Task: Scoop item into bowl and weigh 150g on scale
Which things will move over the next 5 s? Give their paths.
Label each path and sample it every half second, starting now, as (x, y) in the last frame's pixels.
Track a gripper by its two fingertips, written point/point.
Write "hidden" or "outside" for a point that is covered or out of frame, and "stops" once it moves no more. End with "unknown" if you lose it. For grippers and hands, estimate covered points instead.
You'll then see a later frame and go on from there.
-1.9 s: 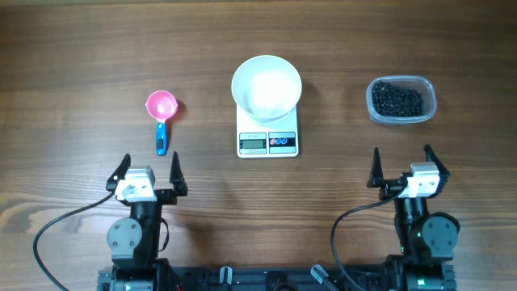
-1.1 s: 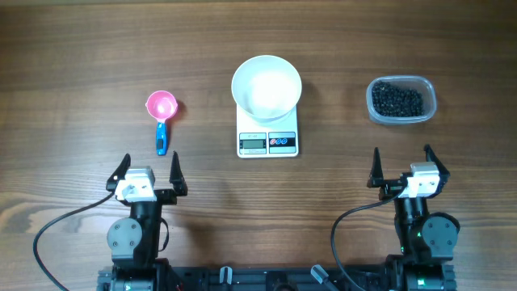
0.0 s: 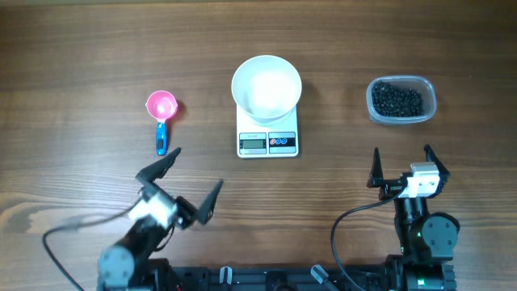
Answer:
pink scoop with blue handle: (162, 118) (162, 118) (162, 118) (162, 118) (162, 118) (162, 118) (162, 118) (163, 117) (164, 117) (165, 119) (173, 104)
left gripper: (180, 148)/(222, 179) (123, 133)/(183, 156) (174, 99)/(187, 108) (142, 102)/(165, 110) (137, 112)/(164, 117) (149, 126)/(177, 127) (157, 130)/(184, 130) (162, 132)/(186, 131) (166, 132)/(182, 130) (170, 136)/(181, 134) (183, 126)/(190, 124)

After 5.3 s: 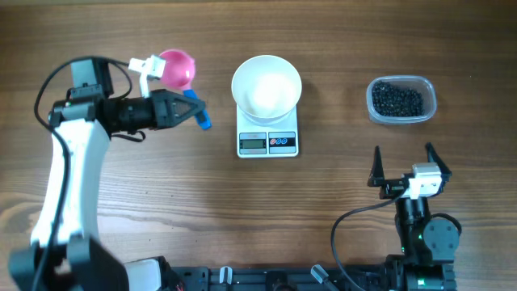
pink scoop with blue handle: (183, 82) (231, 69) (297, 65) (319, 75) (338, 83) (341, 85) stops
left gripper: (200, 107)/(204, 103) (254, 103)/(259, 98) (326, 104)/(331, 99) (348, 111)/(353, 106) (368, 116)/(372, 111) (371, 118)/(375, 113) stops
right gripper: (377, 145)/(429, 142) (359, 152)/(392, 147) (382, 130)/(409, 153) (369, 134)/(390, 144) (359, 137)/(375, 137) (361, 137)/(372, 134) (363, 137)/(371, 133) stops

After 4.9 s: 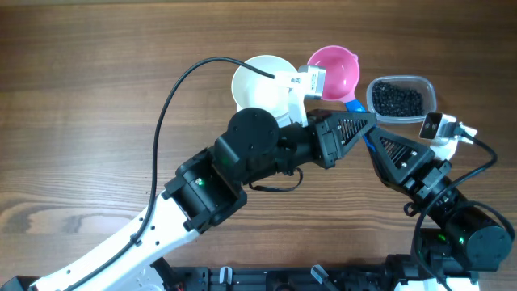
pink scoop with blue handle: (343, 87) (342, 87) (341, 87) (341, 86) (349, 80) (375, 67) (397, 68) (388, 78) (388, 85) (391, 81) (394, 82)
left gripper: (373, 120)/(377, 116) (372, 120)/(376, 116) (372, 120)/(376, 115) (367, 119)/(381, 116) (353, 122)/(379, 122) (320, 125)/(339, 128) (246, 121)/(260, 125) (222, 132)/(235, 136) (221, 146)/(230, 151) (253, 156)/(261, 161) (231, 167)/(239, 172)
right gripper: (366, 136)/(372, 129) (366, 136)/(372, 129) (365, 136)/(371, 130) (365, 137)/(370, 132) (370, 128)/(376, 123) (387, 106)/(394, 102) (408, 95)/(414, 90) (402, 91)/(408, 86) (401, 98)/(407, 93) (403, 94)/(409, 89) (405, 94)/(410, 89)

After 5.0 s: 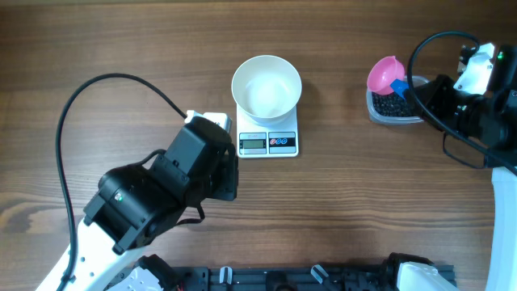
left gripper: (229, 168)/(237, 173) (263, 153)/(271, 157) (269, 157)/(276, 160) (274, 156)/(279, 159) (278, 152)/(283, 154) (283, 148)/(287, 150) stops

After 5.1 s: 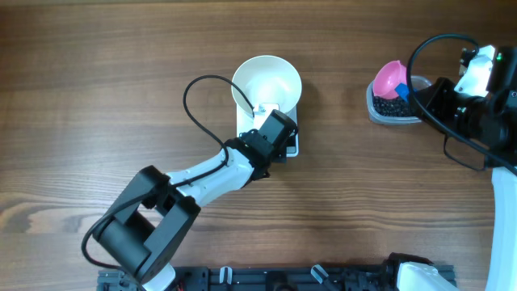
pink scoop with blue handle: (397, 86) (397, 86) (400, 52) (419, 14) (433, 1) (447, 13) (441, 45) (435, 76) (424, 87) (419, 89) (423, 80)
left gripper: (283, 145)/(287, 146) (249, 178)/(258, 183) (212, 191)/(231, 183) (208, 195)/(228, 189) stops
right gripper: (407, 98)/(413, 93) (407, 99)/(413, 95) (411, 70)/(417, 65) (427, 32)/(434, 28) (439, 16)/(447, 12) (451, 27)/(458, 22) (442, 54)/(447, 49) (434, 82)/(435, 76) (424, 92)/(425, 85) (419, 94)/(420, 86) (422, 86)/(423, 78)

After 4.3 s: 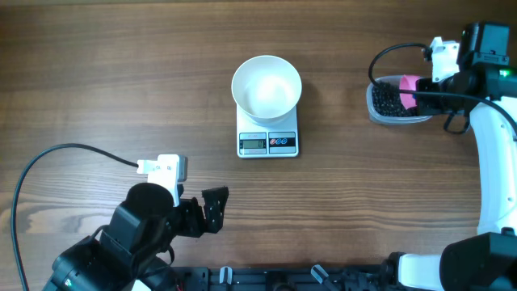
pink scoop with blue handle: (417, 93) (421, 84) (426, 75) (426, 74) (426, 73) (427, 73) (427, 73) (427, 73) (427, 73) (427, 75) (427, 79)
left gripper: (208, 196)/(228, 189) (208, 196)/(228, 189) (208, 196)/(228, 189) (212, 165)/(235, 152) (249, 141)/(265, 139) (256, 134)/(270, 135) (254, 132)/(269, 133) (252, 130)/(268, 131) (249, 125)/(265, 126) stops
right gripper: (418, 97)/(419, 90) (421, 89)/(422, 82) (424, 81)/(425, 74) (423, 80)/(425, 73) (424, 79)/(426, 72) (424, 78)/(426, 72) (424, 78)/(426, 72) (424, 78)/(426, 72) (424, 78)/(426, 72) (424, 81)/(426, 74) (424, 83)/(426, 76)

